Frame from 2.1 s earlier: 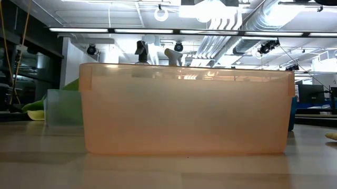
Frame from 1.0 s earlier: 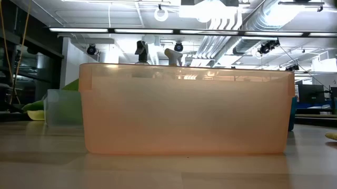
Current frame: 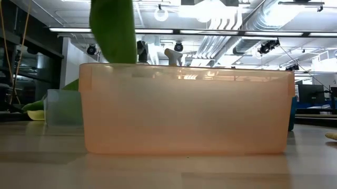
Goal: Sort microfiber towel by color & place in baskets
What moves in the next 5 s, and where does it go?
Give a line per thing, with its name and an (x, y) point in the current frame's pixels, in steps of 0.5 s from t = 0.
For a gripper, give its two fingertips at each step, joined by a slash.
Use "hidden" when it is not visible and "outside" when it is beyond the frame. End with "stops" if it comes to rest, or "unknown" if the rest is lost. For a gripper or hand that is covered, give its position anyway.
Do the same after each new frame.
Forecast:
green microfiber towel: (115, 34) (91, 62) (78, 88) (74, 96) (74, 97) (74, 97) (74, 97) (74, 97) (75, 100) stops
robot's left gripper: outside outside outside outside outside outside outside (94, 86)/(100, 79) (98, 91)/(103, 84) (64, 79)/(73, 81) (52, 85)/(61, 90)
robot's right gripper: outside (99, 3)/(99, 3) (91, 53)/(91, 53) (91, 60)/(102, 75) (131, 51)/(143, 64) (187, 35)/(191, 42) (265, 39)/(272, 52) (271, 38)/(279, 58) (266, 37)/(274, 56) (257, 29)/(266, 50) (254, 29)/(264, 49)

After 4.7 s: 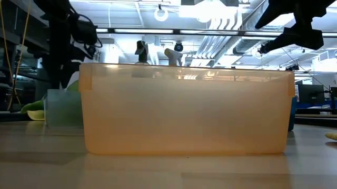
green microfiber towel: (50, 107) (50, 107) (50, 107) (57, 100) (75, 78) (91, 53) (86, 44) (51, 59) (71, 63) (65, 79) (62, 88)
robot's left gripper: (55, 83)/(64, 86) (56, 89)/(66, 94) (53, 100)/(66, 103) (62, 102)/(63, 102) (84, 33)/(84, 33) outside outside (55, 31)/(55, 31) (90, 39)/(90, 39) (84, 85)/(84, 85) (82, 103)/(82, 103)
robot's right gripper: (255, 29)/(265, 49) (253, 28)/(263, 49) (253, 28)/(262, 48) (253, 28)/(262, 48) (248, 15)/(254, 37) outside/(242, 15) outside/(242, 16) outside/(242, 17) outside/(241, 17) stops

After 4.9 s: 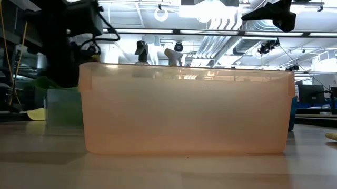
yellow microfiber towel: (55, 114) (55, 114) (55, 114) (56, 114) (56, 114) hidden (102, 24) (158, 17) (184, 14) (164, 16) (180, 16)
robot's left gripper: (79, 105)/(79, 105) (88, 80)/(92, 80) (84, 79)/(91, 81) (80, 88)/(91, 88) (84, 113)/(95, 114) (95, 103)/(96, 103) (105, 17)/(105, 17) outside outside outside outside
robot's right gripper: outside/(241, 18) outside/(238, 23) (219, 24)/(228, 41) (217, 41)/(223, 55) (217, 45)/(224, 58) (216, 44)/(223, 57) outside/(208, 18) outside outside outside outside

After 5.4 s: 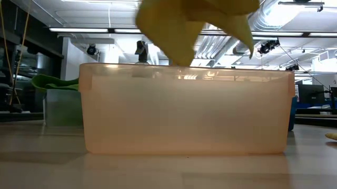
yellow microfiber towel: (192, 16) (177, 47) (185, 72) (178, 96) (175, 99) (175, 99) (175, 100) (175, 109) stops
robot's right gripper: outside (168, 24)/(168, 24) (152, 53)/(152, 53) (159, 85)/(159, 85) (176, 56)/(179, 77) (202, 25)/(199, 50) (139, 29)/(140, 34) (142, 93)/(142, 93) (197, 22)/(197, 23) outside outside

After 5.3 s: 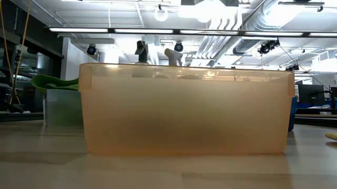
yellow microfiber towel: (175, 110) (175, 110) (175, 110) (174, 112) (171, 118) (170, 121) stops
yellow microfiber towel: hidden (312, 22) (212, 9) (177, 56) (189, 99) (192, 106) stops
yellow microfiber towel: (333, 136) (333, 136) (333, 136) (333, 136) (333, 136) (333, 136) (333, 136) (333, 136) (328, 127) (323, 117) (278, 87)
robot's right gripper: outside outside outside (181, 14)/(181, 14) (205, 95)/(205, 95) (177, 100)/(177, 101) (217, 50)/(207, 61) outside outside outside (295, 16)/(295, 16)

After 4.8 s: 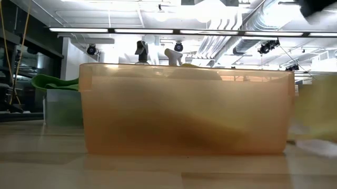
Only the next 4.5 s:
yellow microfiber towel: (192, 104) (192, 104) (193, 106) (197, 114) (199, 118) stops
yellow microfiber towel: (319, 110) (215, 53) (183, 49) (193, 81) (197, 86) stops
robot's left gripper: outside outside outside outside outside outside outside (86, 11)/(86, 11) (87, 15)/(87, 15) (87, 15)/(87, 15)
robot's right gripper: outside outside (182, 16)/(182, 16) (164, 104)/(164, 104) (161, 57)/(164, 69) (224, 42)/(217, 50) (278, 34)/(278, 35) (273, 30)/(273, 30) (267, 30)/(267, 30) (258, 46)/(258, 46)

